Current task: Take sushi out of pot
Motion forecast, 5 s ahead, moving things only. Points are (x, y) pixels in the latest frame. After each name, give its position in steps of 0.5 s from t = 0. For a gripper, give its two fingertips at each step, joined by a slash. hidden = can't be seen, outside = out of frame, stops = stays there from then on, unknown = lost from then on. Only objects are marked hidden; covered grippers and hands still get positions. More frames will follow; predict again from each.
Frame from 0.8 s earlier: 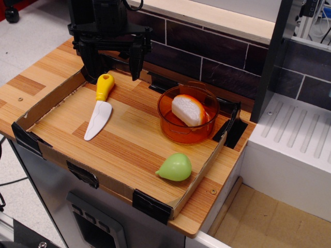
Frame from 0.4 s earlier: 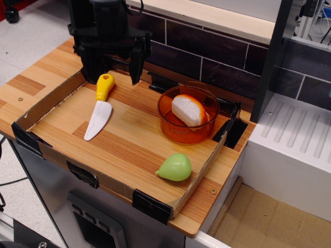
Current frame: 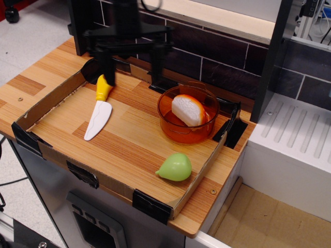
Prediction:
white and orange sushi: (189, 110) (189, 110) (189, 110) (189, 110) (189, 110) (189, 110) (187, 110) (184, 111) (182, 84) (157, 80) (130, 101)
black robot gripper: (110, 86)/(157, 83) (140, 91)/(180, 79) (170, 97)/(203, 75) (175, 107)/(204, 87) (175, 114)/(201, 95) (179, 120)/(206, 102) (177, 124)/(203, 106) (178, 123)/(197, 109) (176, 94)/(194, 80) (149, 89)/(170, 73) (119, 109)/(145, 93)

